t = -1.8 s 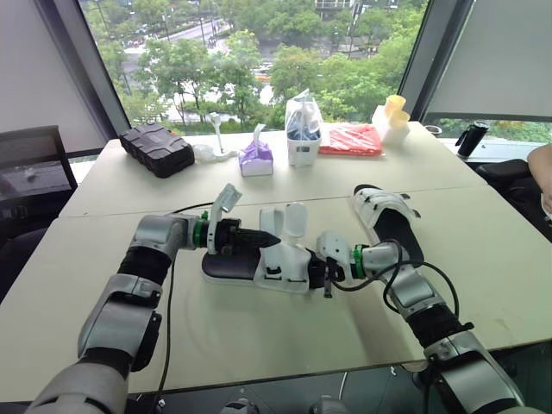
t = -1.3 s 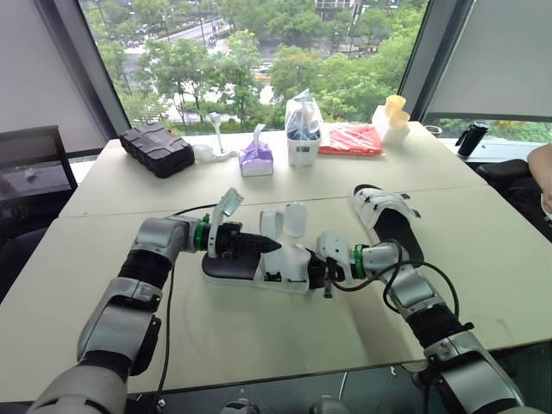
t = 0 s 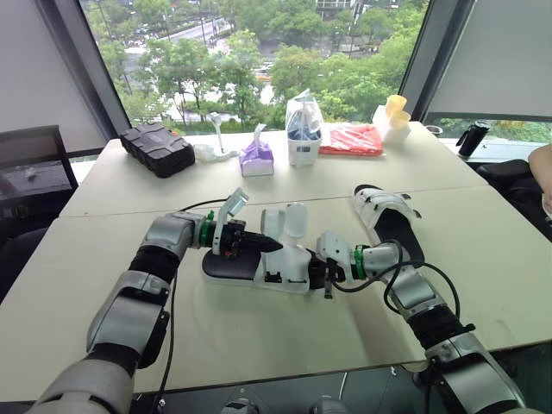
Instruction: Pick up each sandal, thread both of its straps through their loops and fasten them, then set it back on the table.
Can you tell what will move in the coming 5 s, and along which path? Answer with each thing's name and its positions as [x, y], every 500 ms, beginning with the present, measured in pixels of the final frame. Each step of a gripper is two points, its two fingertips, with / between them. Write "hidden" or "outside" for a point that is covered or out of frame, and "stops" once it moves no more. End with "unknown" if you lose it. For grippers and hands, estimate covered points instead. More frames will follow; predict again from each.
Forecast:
left gripper: [283, 246]/[280, 248] [284, 248]/[281, 251] [283, 259]/[281, 262] [278, 277]/[276, 282] [263, 285]/[263, 295] [261, 282]/[265, 312] [265, 282]/[269, 312] [269, 283]/[274, 312] [272, 290]/[277, 316] [271, 324]/[271, 336] [264, 346]/[263, 349]

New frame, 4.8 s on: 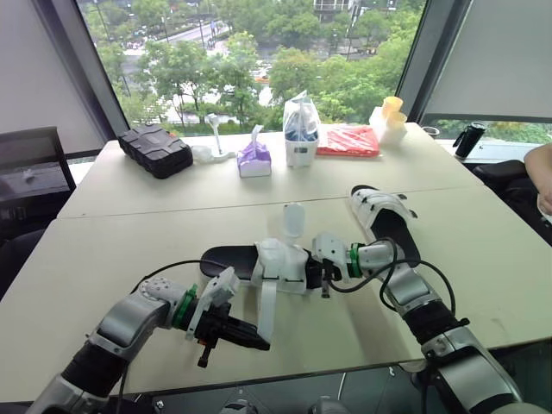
left gripper: [270, 345]/[268, 348] [256, 348]/[254, 351] [274, 255]/[273, 259] [269, 221]/[281, 235] [243, 220]/[255, 231] [224, 247]/[235, 258] [221, 260]/[235, 265] [225, 263]/[237, 267] [230, 267]/[233, 270] [231, 272]/[227, 283] [239, 276]/[235, 293]

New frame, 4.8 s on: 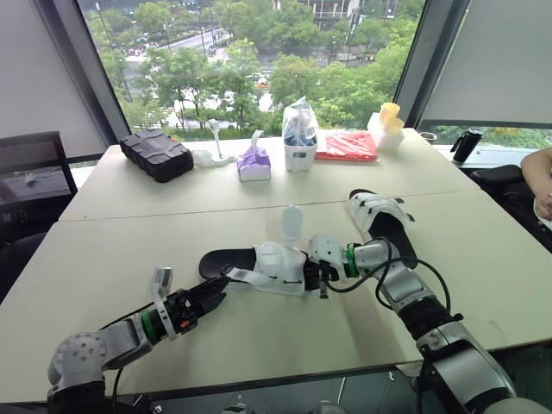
left gripper: [230, 278]/[227, 294] [251, 274]/[248, 292] [252, 259]/[248, 279] [248, 248]/[241, 271] [249, 241]/[244, 261] [244, 238]/[242, 249] [252, 232]/[251, 236] [269, 225]/[267, 228] [272, 224]/[269, 228] [274, 224]/[272, 227] [275, 228]/[273, 231]

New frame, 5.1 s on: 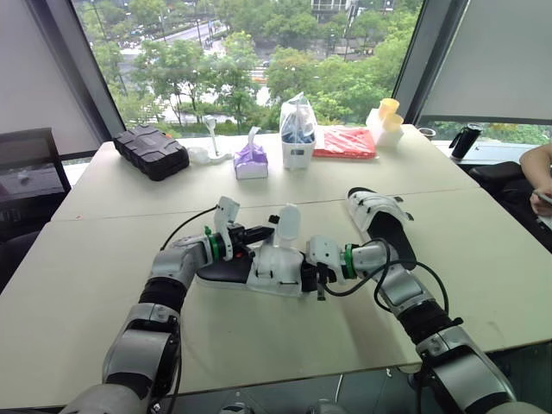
left gripper: [275, 229]/[273, 232] [256, 230]/[272, 241] [249, 224]/[268, 235] [269, 194]/[275, 196] [300, 221]/[296, 223] [315, 207]/[310, 209] [311, 186]/[307, 189] [306, 207]/[302, 217] [302, 238]/[298, 257] [299, 270]/[293, 298] [276, 275]/[272, 312]

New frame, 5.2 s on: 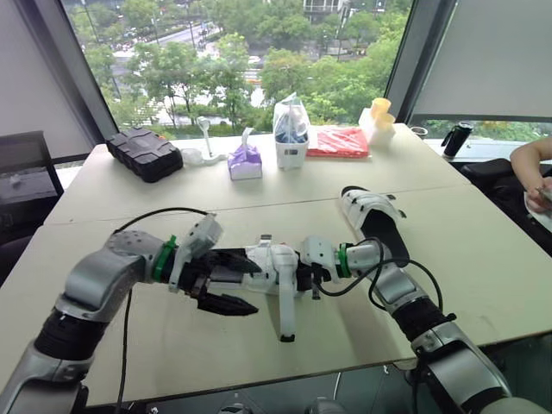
left gripper: [262, 271]/[259, 310] [273, 304]/[267, 306] [297, 314]/[291, 315] [300, 307]/[297, 309] [292, 266]/[289, 268] [290, 250]/[288, 252] [294, 250]/[291, 253] [296, 250]/[293, 252] [297, 249]/[295, 251] [296, 250]/[293, 253] [299, 253]/[297, 255]

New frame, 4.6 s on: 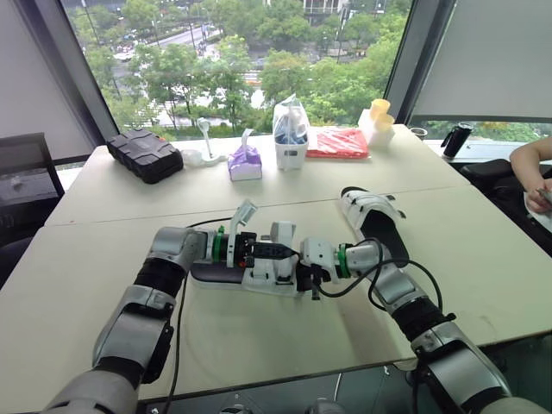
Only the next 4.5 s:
left gripper: [295, 251]/[292, 254] [300, 254]/[298, 255] [296, 254]/[293, 256] [295, 256]/[292, 258] [295, 257]/[293, 260] [295, 261]/[292, 264] [294, 273]/[292, 276] [279, 275]/[284, 296] [271, 295]/[274, 330] [273, 298]/[278, 337]

